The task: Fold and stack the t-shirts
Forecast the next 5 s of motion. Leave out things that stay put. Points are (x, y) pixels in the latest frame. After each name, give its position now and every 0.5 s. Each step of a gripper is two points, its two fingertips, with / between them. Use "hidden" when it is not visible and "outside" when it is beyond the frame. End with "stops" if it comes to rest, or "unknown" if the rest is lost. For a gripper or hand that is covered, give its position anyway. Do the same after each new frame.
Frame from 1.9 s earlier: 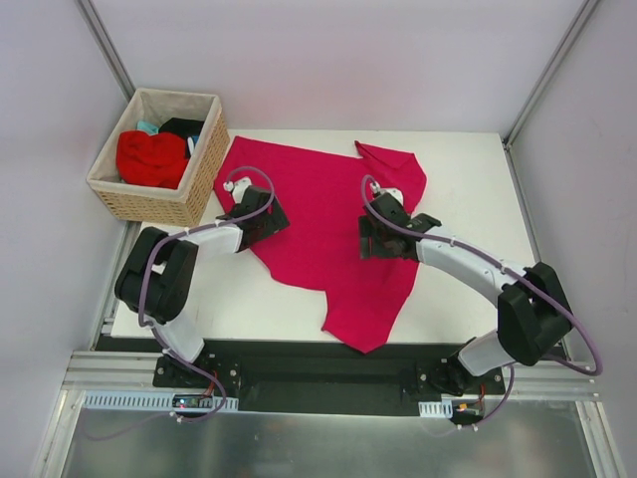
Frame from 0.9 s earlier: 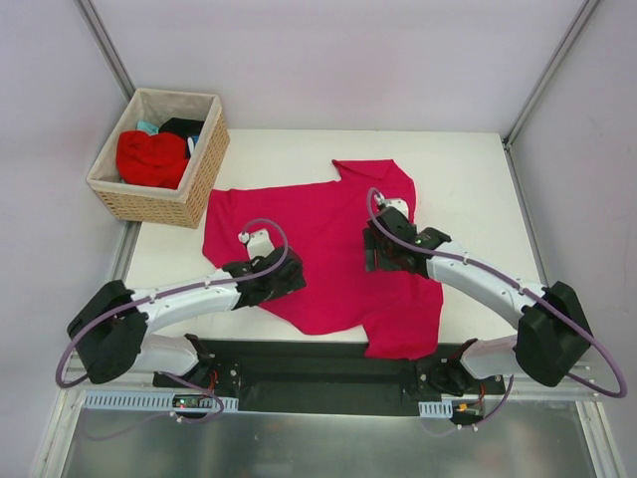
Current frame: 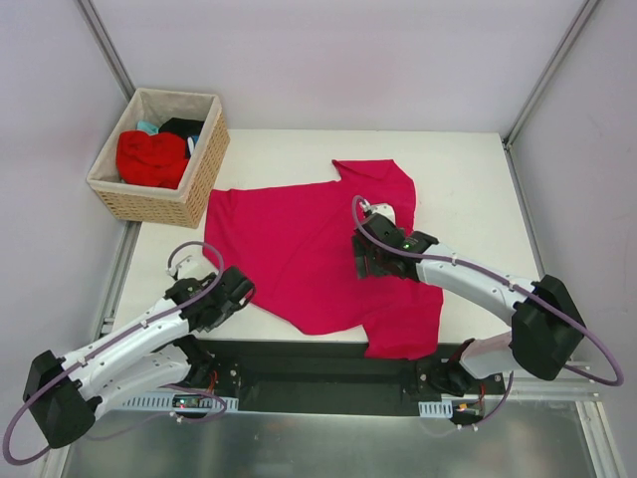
robot's left gripper: (213, 315)/(226, 305) (221, 308)/(232, 300) (221, 295)/(235, 286) (222, 293)/(236, 284) (228, 282)/(242, 272) (227, 283)/(240, 274) (231, 276)/(235, 274) (233, 276)/(234, 275) (221, 283)/(221, 283) (200, 304)/(200, 304) (185, 323)/(207, 295)

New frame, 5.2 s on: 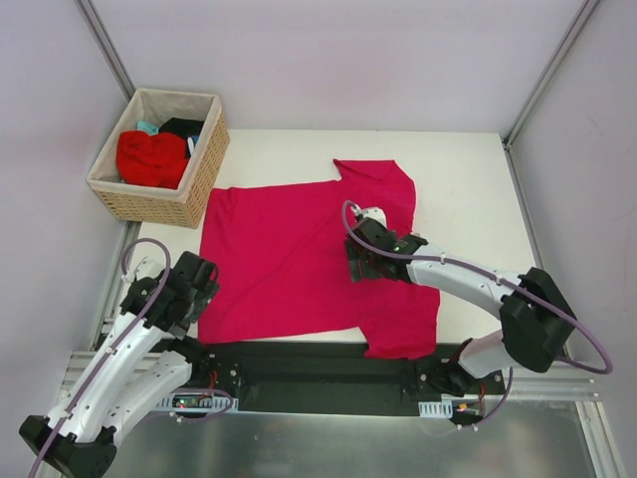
crimson t-shirt: (322, 261) (322, 261) (323, 261) (324, 260) (324, 259) (324, 259) (324, 259) (325, 259) (326, 257) (334, 247) (341, 233)
robot's left gripper: (185, 321)/(208, 293) (214, 263)/(241, 242) (224, 239)/(249, 219) (223, 235)/(245, 215) (235, 214)/(255, 196) (242, 201)/(262, 183) (241, 210)/(264, 192) (234, 233)/(263, 221) (235, 229)/(264, 218) (246, 215)/(273, 204) (261, 192)/(286, 181)
robot's right gripper: (357, 272)/(383, 266) (371, 208)/(398, 208) (374, 210)/(399, 209) (381, 204)/(406, 204) (391, 196)/(417, 196) (395, 193)/(421, 193) (372, 198)/(399, 195) (362, 223)/(388, 221) (363, 218)/(389, 218) (375, 207)/(400, 212) (385, 193)/(408, 201)

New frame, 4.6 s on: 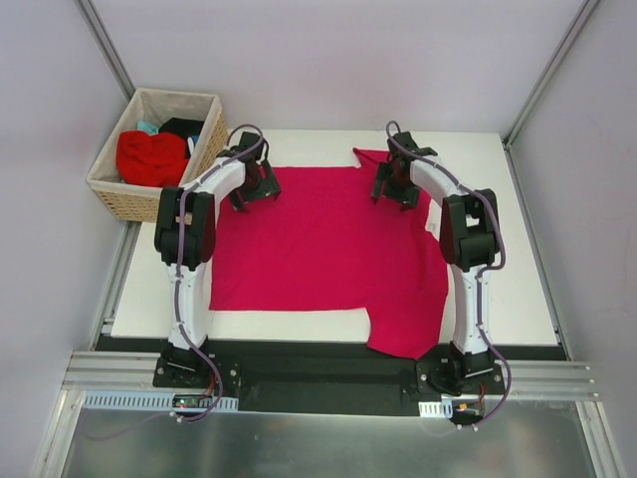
crimson t-shirt: (335, 245) (343, 229) (348, 218) stops
robot's left gripper: (249, 210)/(276, 199) (266, 186)/(291, 174) (273, 176)/(296, 163) (258, 176)/(285, 161) (234, 248)/(263, 233) (224, 274)/(250, 255) (221, 269)/(242, 249) (221, 264)/(230, 253) (224, 260)/(227, 256) (226, 259)/(227, 259) (231, 259)/(231, 259)
robot's right gripper: (378, 203)/(402, 209) (387, 189)/(410, 197) (391, 177)/(414, 188) (392, 176)/(418, 182) (414, 240)/(444, 246) (425, 257)/(456, 265) (423, 259)/(454, 266) (423, 260)/(453, 267) (422, 262)/(452, 268) (420, 278)/(449, 286) (415, 298)/(442, 311)

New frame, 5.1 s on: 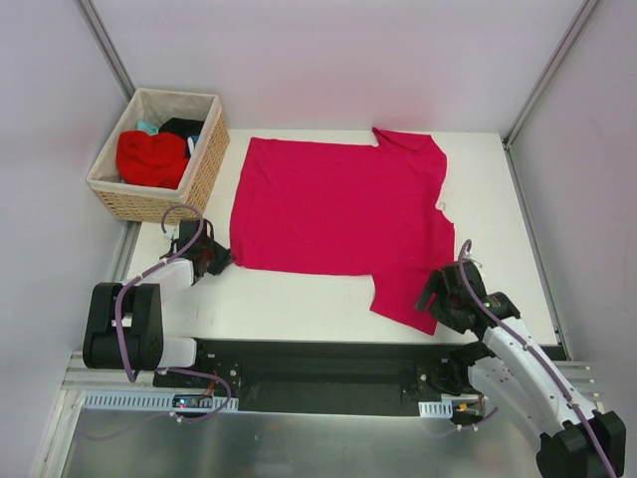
crimson t-shirt: (349, 217) (349, 217) (349, 217) (349, 217) (349, 217) (349, 218) (349, 218) (349, 218) (348, 216) (345, 207) (341, 195)
robot's left gripper: (232, 260)/(233, 259) (235, 260)/(235, 260) (235, 261)/(235, 261) (233, 261)/(233, 261) (232, 262)/(232, 261) (232, 262)/(232, 262) (231, 263)/(231, 263) (230, 264)/(230, 263) (228, 265)/(229, 265) (223, 233)/(224, 233) (223, 214)/(223, 214)
robot's right gripper: (416, 306)/(442, 320) (418, 316)/(440, 331) (422, 324)/(432, 331) (423, 327)/(432, 335) (427, 325)/(436, 331) (428, 327)/(436, 333) (428, 328)/(435, 333) (432, 330)/(432, 330) (442, 294)/(442, 294) (453, 251)/(453, 251) (464, 227)/(464, 227)

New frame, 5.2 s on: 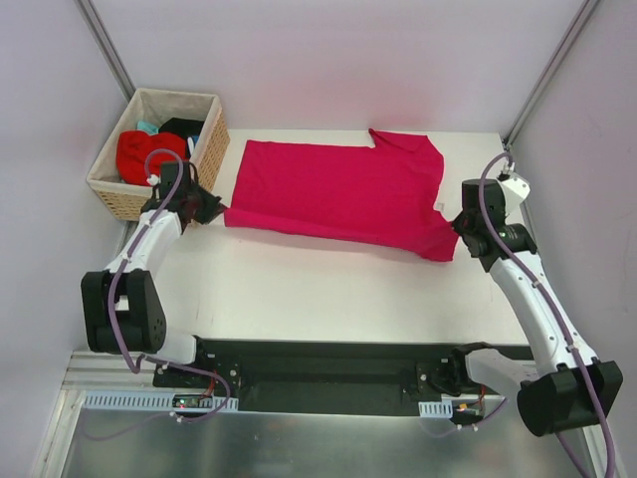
robot's left gripper: (223, 206)/(223, 206) (226, 195)/(226, 194) (228, 189)/(228, 188) (227, 191)/(230, 188) (223, 197)/(241, 172) (250, 182)/(276, 163) (252, 213)/(282, 201) (248, 214)/(277, 204) (241, 215)/(270, 204) (241, 215)/(270, 203) (238, 219)/(266, 206)
robot's right gripper: (468, 222)/(468, 222) (463, 196)/(463, 196) (453, 190)/(453, 190) (448, 179)/(448, 179) (436, 174)/(456, 186) (411, 155)/(442, 168) (394, 201)/(428, 209) (394, 213)/(427, 219) (393, 221)/(424, 226) (395, 226)/(424, 232) (393, 229)/(422, 236)

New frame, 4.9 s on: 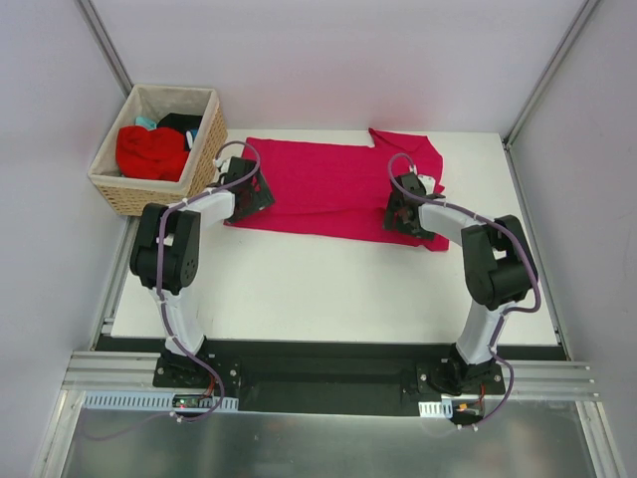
crimson t-shirt: (339, 189) (339, 213) (338, 233) (338, 238) stops
robot's left gripper: (239, 217)/(267, 204) (235, 245)/(263, 229) (234, 283)/(263, 267) (235, 269)/(266, 252) (237, 266)/(268, 249) (244, 277)/(275, 262) (246, 285)/(276, 271) (251, 276)/(281, 261) (251, 274)/(282, 260) (251, 273)/(282, 259) (247, 268)/(278, 254)
robot's right gripper: (393, 228)/(422, 235) (394, 249)/(423, 257) (406, 275)/(437, 285) (383, 261)/(416, 265) (354, 273)/(386, 271) (356, 284)/(387, 283) (352, 286)/(383, 285) stops

